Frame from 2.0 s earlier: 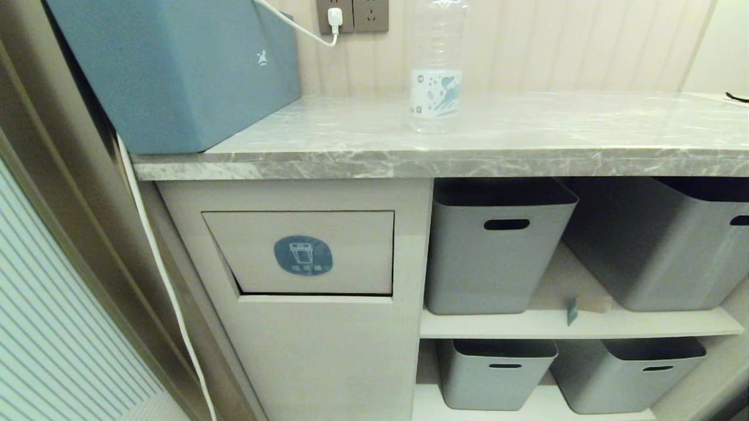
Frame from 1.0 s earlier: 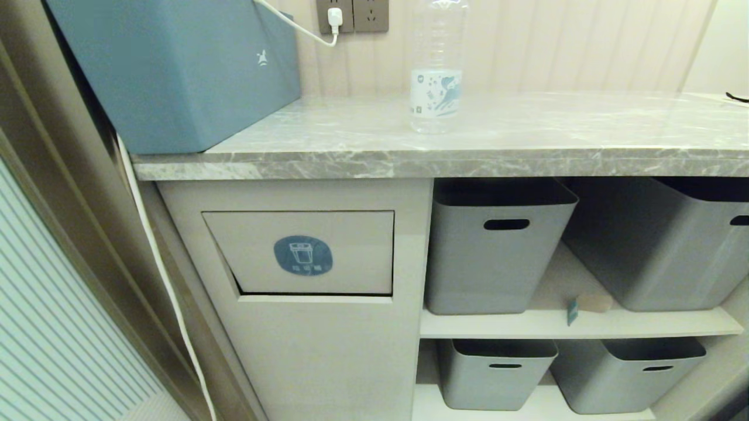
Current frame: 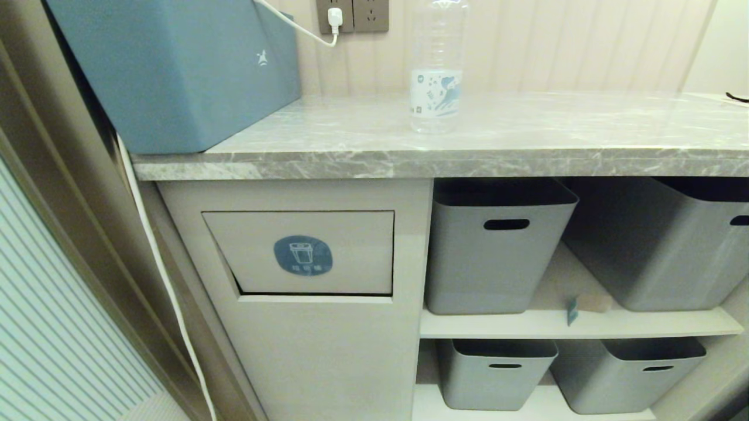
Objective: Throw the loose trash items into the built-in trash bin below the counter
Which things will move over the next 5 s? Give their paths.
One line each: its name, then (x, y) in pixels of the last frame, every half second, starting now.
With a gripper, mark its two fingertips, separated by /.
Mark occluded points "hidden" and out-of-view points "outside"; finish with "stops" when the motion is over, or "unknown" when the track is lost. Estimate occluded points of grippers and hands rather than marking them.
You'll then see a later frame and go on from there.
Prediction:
folded cardboard scrap: (589, 306) (589, 306) (589, 306) (583, 307) (552, 309) (507, 309) (469, 309) stops
trash bin flap with blue sticker: (305, 251) (305, 251) (305, 251) (298, 252) (257, 253) (199, 253) (153, 253) stops
clear plastic water bottle: (437, 62) (437, 62) (437, 62) (426, 62) (373, 63) (299, 64) (236, 66) stops
robot's left gripper: outside outside outside outside outside outside outside outside outside (169, 346)/(170, 347) (334, 273)/(335, 274)

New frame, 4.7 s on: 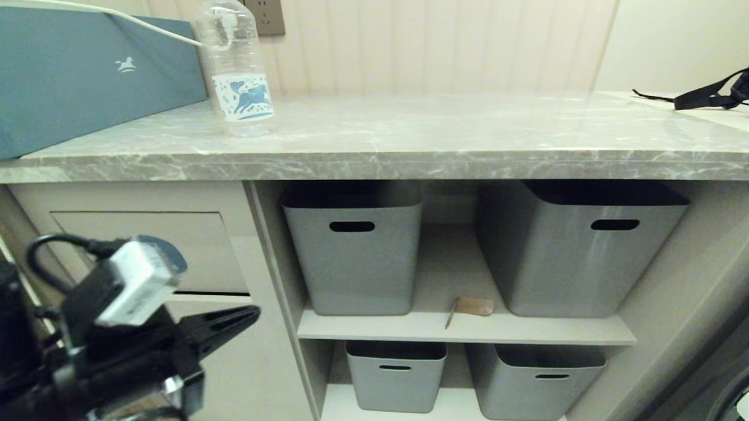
folded cardboard scrap: (469, 309) (469, 309) (469, 309) (469, 309) (469, 309) (469, 309) (469, 309) (471, 310) (480, 317) stops
robot's left gripper: (254, 304)/(255, 306) (370, 295)/(371, 297) (411, 322)/(412, 324) (431, 321)/(431, 323) (433, 323)/(439, 330) (428, 319)/(452, 344) (434, 301)/(465, 331) (433, 299)/(461, 325) (447, 309)/(448, 310) stops

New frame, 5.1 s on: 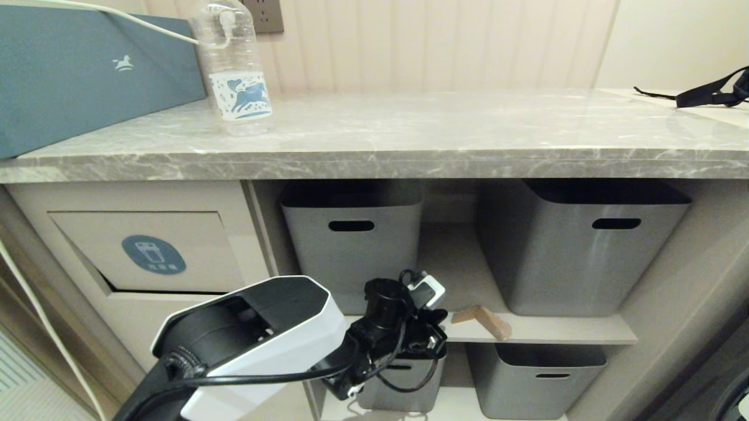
folded cardboard scrap: (482, 319) (482, 319) (482, 319) (482, 319) (482, 319) (482, 319) (482, 319) (482, 321) (483, 323) (483, 326) (481, 336)
robot's left gripper: (445, 310)/(446, 310) (436, 300)/(447, 313) (430, 297)/(449, 328) (439, 295)/(461, 333) (442, 294)/(466, 333) (446, 294)/(469, 333) (452, 297)/(476, 336) (456, 303)/(475, 333) (463, 322)/(464, 323) (460, 320)/(461, 321) (448, 336)/(449, 337)

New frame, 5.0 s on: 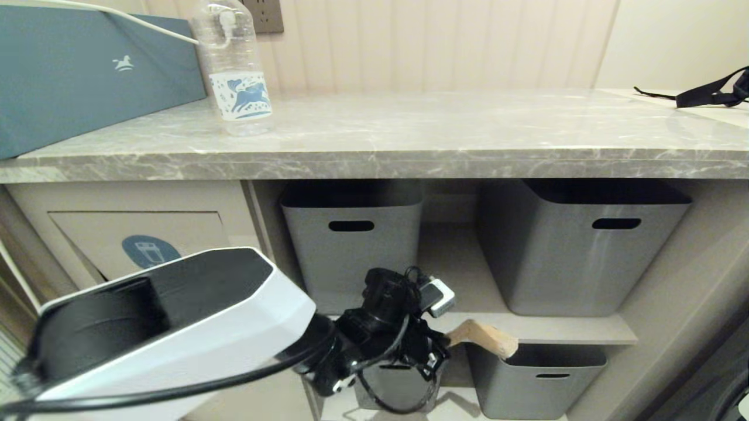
folded cardboard scrap: (481, 336) (455, 336) (366, 328) (222, 353) (152, 328) (136, 302) (136, 258) (153, 256) (168, 259) (187, 254) (206, 246)
trash bin flap with blue sticker: (153, 253) (153, 253) (153, 253) (153, 253) (153, 253) (153, 253) (153, 253) (153, 253) (156, 247) (160, 236) (162, 230)
robot's left gripper: (448, 336)/(449, 337) (417, 339)/(418, 341) (324, 334)/(325, 335) (184, 369)/(185, 370) (101, 363)/(104, 364) (94, 344)/(96, 344) (105, 286)/(107, 286) (126, 282)/(128, 282) (147, 277)/(149, 277) (177, 265)/(178, 265) (191, 260)/(193, 260)

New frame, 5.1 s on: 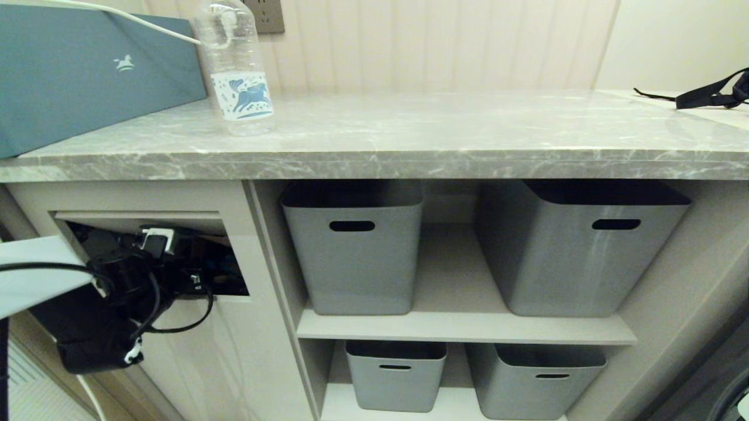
trash bin flap with blue sticker: (163, 229) (161, 236) (158, 242) (151, 254) (154, 251) (153, 253) (153, 253) (153, 253) (153, 253) (154, 253) (157, 258)
robot's left gripper: (196, 258)/(197, 258) (194, 260)/(212, 262) (183, 258)/(220, 261) (154, 271)/(206, 276) (135, 293)/(150, 295) (107, 270)/(109, 270) (94, 231)/(96, 231) (103, 242)/(105, 243) (99, 241)/(102, 242) (95, 244)/(97, 245) (96, 255)/(98, 256)

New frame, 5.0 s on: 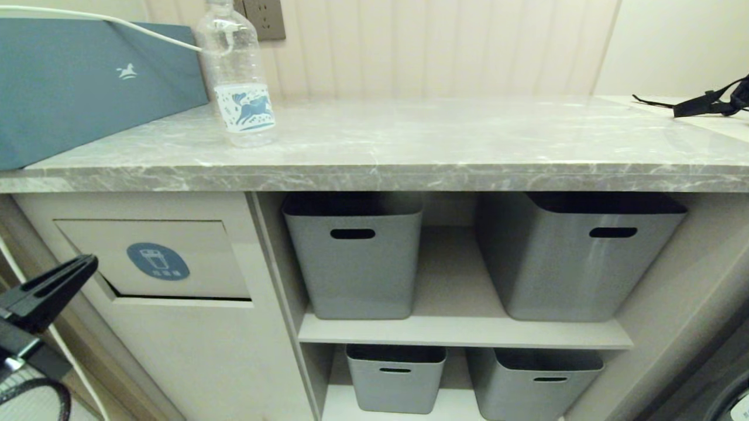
trash bin flap with blue sticker: (157, 258) (174, 290) (184, 307) stops
clear plastic water bottle: (238, 75) (254, 133) (261, 162) (262, 166) (262, 166) (262, 166) (262, 166) (262, 166) (263, 166) stops
robot's left gripper: (96, 255)/(98, 256) (95, 254)/(97, 255) (101, 251)/(103, 252) (135, 134)/(137, 135) (192, 160)/(194, 161) (171, 167)/(213, 184) (173, 169)/(229, 193) (199, 166)/(253, 188) (223, 164)/(274, 183) (241, 154)/(290, 172) (258, 158)/(304, 173)

